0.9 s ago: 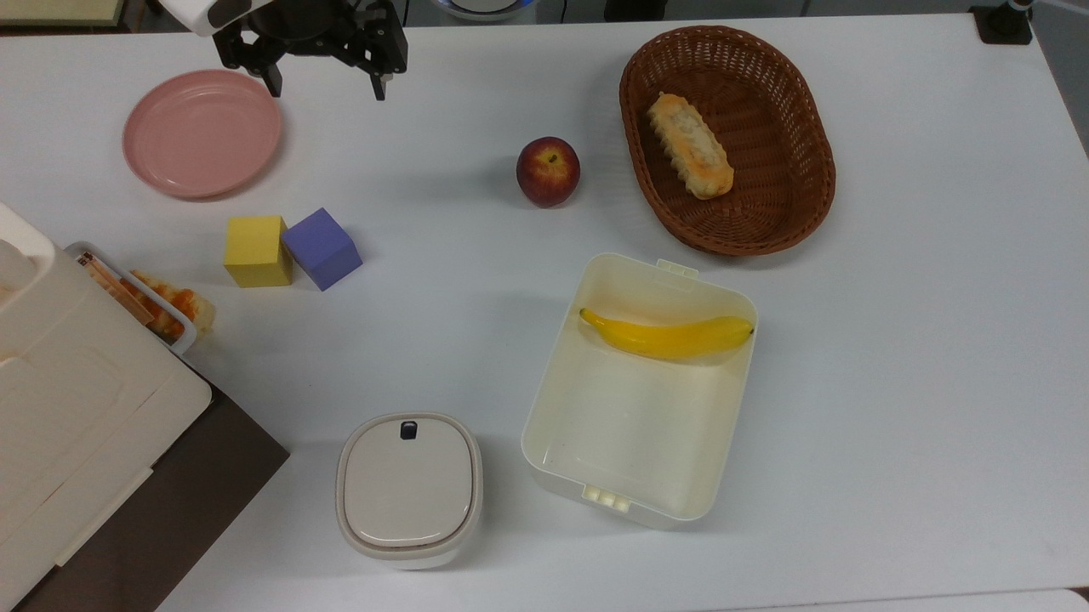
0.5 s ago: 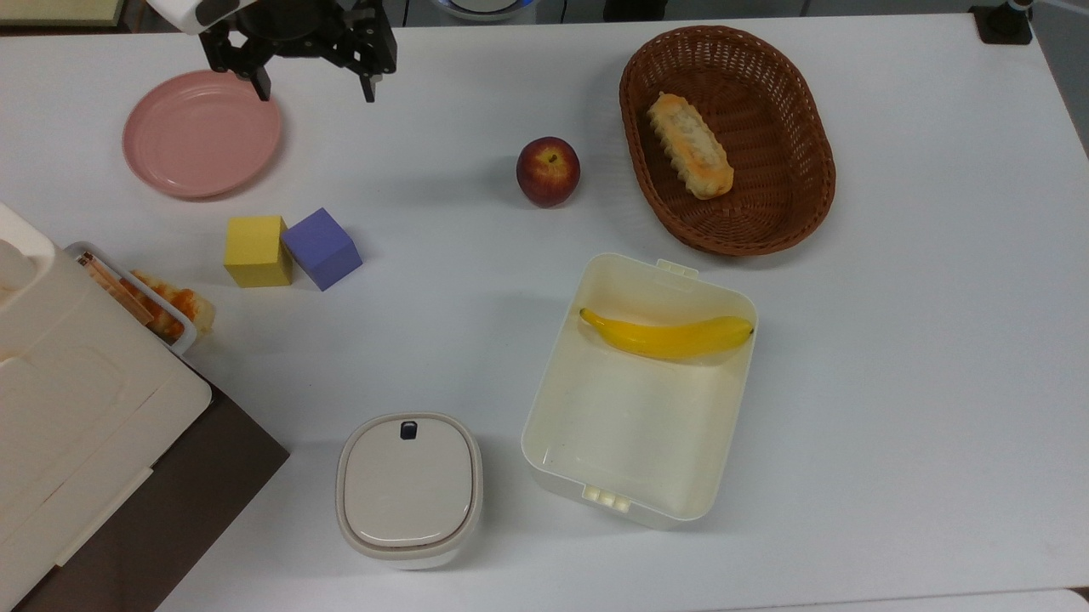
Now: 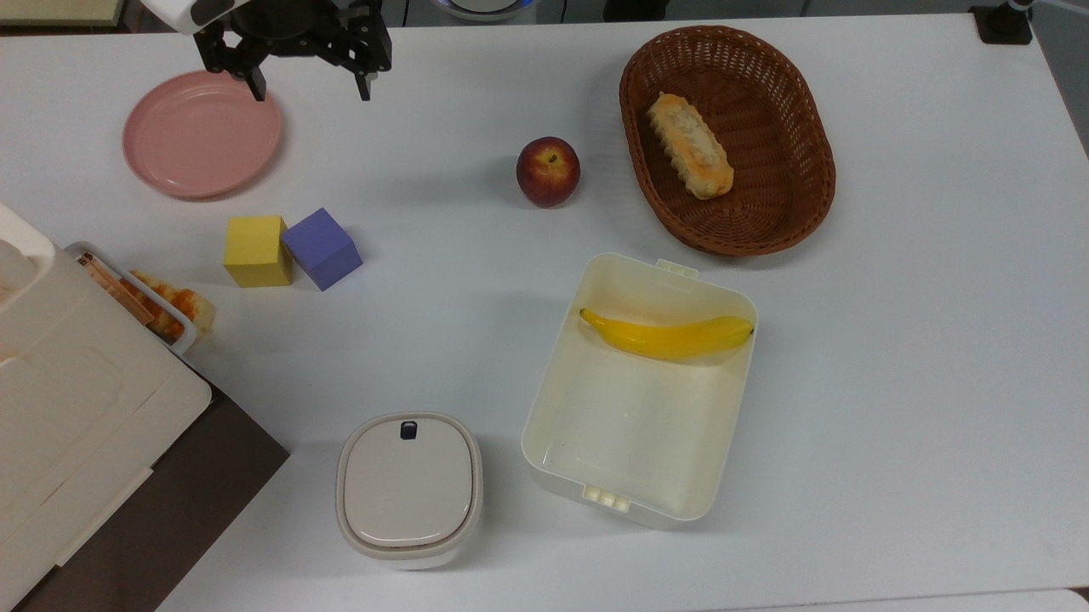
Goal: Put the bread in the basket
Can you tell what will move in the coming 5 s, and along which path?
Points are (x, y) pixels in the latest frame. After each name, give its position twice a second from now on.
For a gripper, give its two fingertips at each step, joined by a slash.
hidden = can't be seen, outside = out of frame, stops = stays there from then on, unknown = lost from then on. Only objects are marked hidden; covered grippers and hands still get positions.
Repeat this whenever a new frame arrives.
orange glazed bread roll: (165, 308) (165, 308) (165, 308) (165, 308) (165, 308) (165, 308) (164, 309) (165, 304) (202, 261) (328, 230) (509, 205)
gripper: (264, 93)/(359, 94) (245, 86)/(343, 89) (203, 53)/(301, 62) (168, 137)/(254, 153) (161, 233)/(236, 255) (155, 286)/(222, 311) (164, 304)/(211, 321) (175, 314)/(178, 315) (190, 264)/(192, 265) (332, 215)/(334, 216) (542, 202)/(544, 201)

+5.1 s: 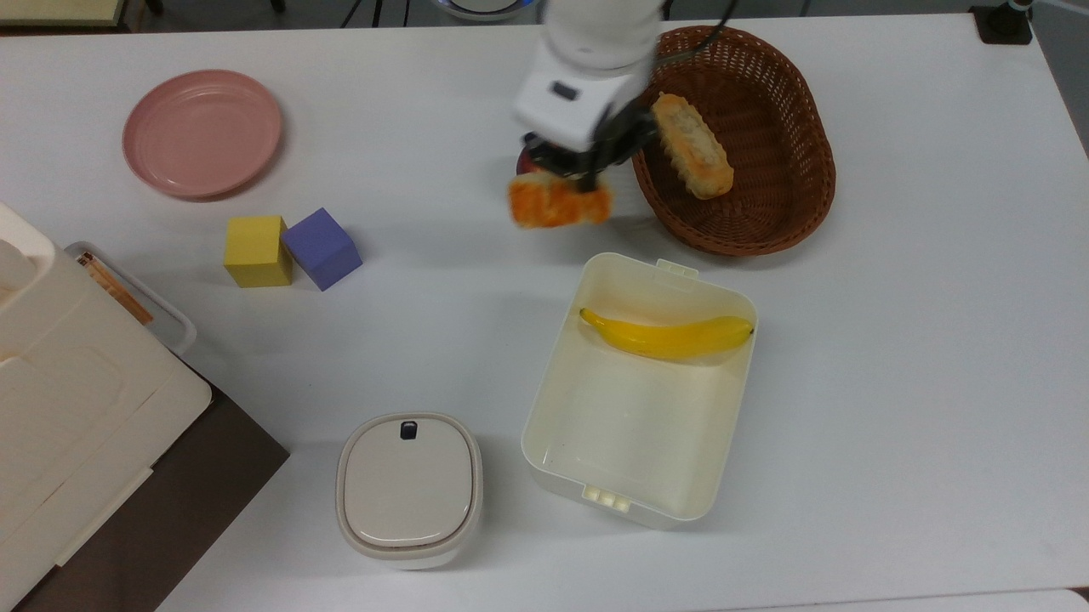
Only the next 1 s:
orange glazed bread roll: (560, 199) (662, 172) (702, 183)
gripper: (583, 187)/(585, 187) (708, 123)/(715, 120) (687, 125)/(757, 97)

